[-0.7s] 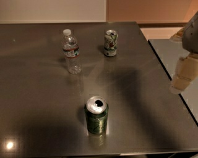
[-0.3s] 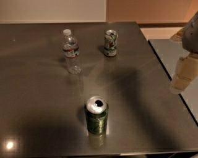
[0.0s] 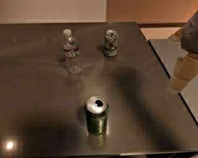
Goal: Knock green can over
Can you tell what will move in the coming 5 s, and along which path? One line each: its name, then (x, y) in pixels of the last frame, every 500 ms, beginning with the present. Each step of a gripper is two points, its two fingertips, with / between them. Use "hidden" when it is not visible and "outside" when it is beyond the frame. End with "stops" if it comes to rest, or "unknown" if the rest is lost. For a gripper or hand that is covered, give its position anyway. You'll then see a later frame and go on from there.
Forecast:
green soda can: (97, 115) (97, 115) (97, 115) (97, 115) (97, 115) (97, 115) (97, 115) (92, 120) (84, 126) (81, 130) (92, 130)
robot gripper: (168, 39)/(171, 92) (150, 48)/(156, 102) (130, 60)/(138, 117) (111, 72)/(122, 130) (100, 79)/(112, 139) (96, 81)/(108, 141) (92, 83)/(105, 143) (72, 94)/(104, 154) (43, 118)/(101, 157) (19, 143)/(91, 157) (15, 157)/(64, 157)

